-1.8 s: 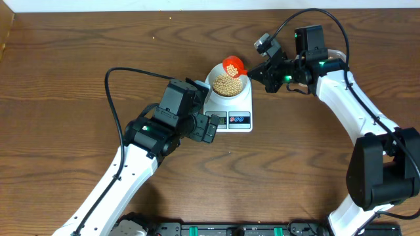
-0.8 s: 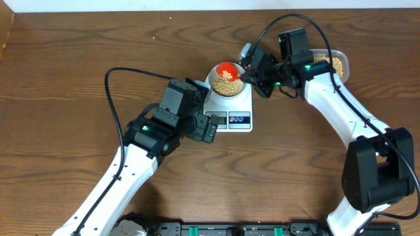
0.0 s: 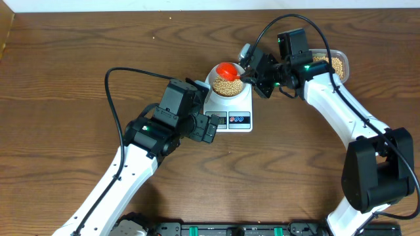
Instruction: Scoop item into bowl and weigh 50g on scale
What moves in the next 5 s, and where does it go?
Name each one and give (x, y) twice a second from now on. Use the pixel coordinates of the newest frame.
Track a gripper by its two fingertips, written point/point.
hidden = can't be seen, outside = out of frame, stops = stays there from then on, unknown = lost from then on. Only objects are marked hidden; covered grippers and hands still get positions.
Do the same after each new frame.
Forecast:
red measuring scoop: (232, 73) (232, 73) (231, 72) (239, 54) (299, 24) (325, 26) (341, 35) (342, 51) (337, 67) (332, 76) (330, 75)
robot's right gripper: (242, 78)/(242, 78) (242, 78)/(242, 78) (242, 78)/(242, 78) (251, 59)/(251, 59) (307, 36)/(307, 36) (334, 35)/(334, 35) (346, 44)/(346, 44) (345, 58)/(345, 58) (335, 70)/(340, 75) (328, 78)/(345, 96) (336, 88)/(363, 104)

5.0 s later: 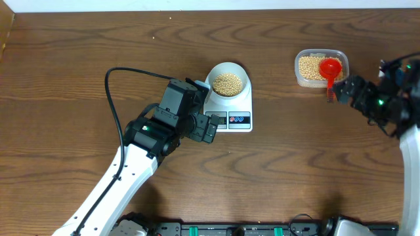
robot's left gripper: (187, 108)/(217, 121) (187, 108)/(217, 121) (187, 108)/(217, 121) (187, 108)/(217, 121) (187, 108)/(217, 121) (187, 108)/(217, 121) (187, 108)/(217, 121) (187, 108)/(217, 121) (184, 106)/(214, 121) (125, 101)/(164, 106) (109, 121)/(147, 121)
robot's right gripper: (336, 88)/(363, 104) (344, 119)/(382, 129) (349, 136)/(392, 142) (333, 130)/(374, 130) (333, 130)/(373, 133) (329, 131)/(367, 134) stops

